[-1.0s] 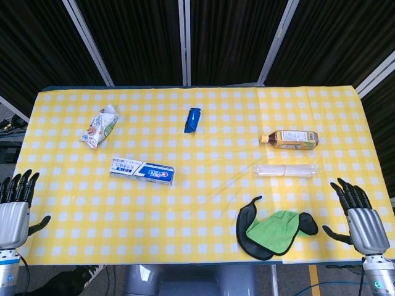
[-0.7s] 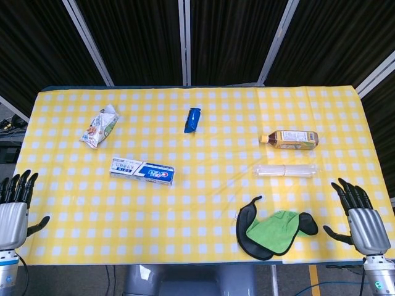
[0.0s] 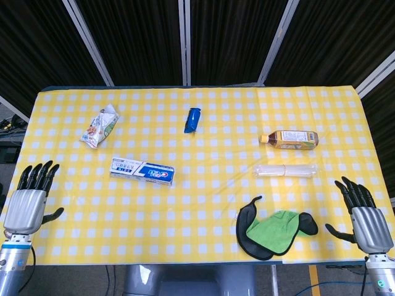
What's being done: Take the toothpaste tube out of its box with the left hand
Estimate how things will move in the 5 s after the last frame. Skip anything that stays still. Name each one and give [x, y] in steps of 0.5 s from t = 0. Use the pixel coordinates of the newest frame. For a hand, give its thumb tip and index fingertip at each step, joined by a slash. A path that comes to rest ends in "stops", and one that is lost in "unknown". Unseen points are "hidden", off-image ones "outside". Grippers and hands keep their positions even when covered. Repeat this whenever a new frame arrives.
blue and white toothpaste box: [143, 171] [143, 171] [143, 171] [143, 171] [143, 172] [146, 169] [152, 159] [164, 150] [177, 142] [183, 138] [186, 138]
left robot hand: [63, 208]/[59, 165] [101, 189]/[112, 152] [131, 189]/[149, 156] [142, 187]/[158, 158] [150, 186]/[164, 162] [154, 181]/[168, 160] [160, 173]/[172, 152] [172, 162]/[180, 142] [183, 154]/[187, 130] [186, 152]/[188, 125] [185, 153]/[188, 125]
right robot hand: [326, 224]/[335, 181] [328, 223]/[339, 179] [335, 220]/[348, 176] [337, 218]/[351, 175] [337, 218]/[352, 175] stops

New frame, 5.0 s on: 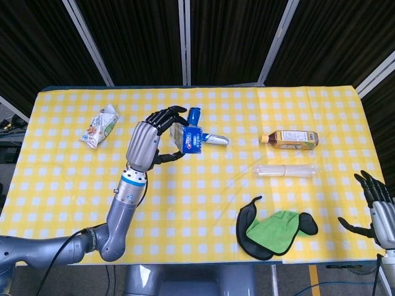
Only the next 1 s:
blue and white toothpaste box: [186, 138] [141, 159] [149, 190]
left robot hand: [185, 153]/[188, 125] [145, 168]/[152, 149] [115, 193]/[120, 155]

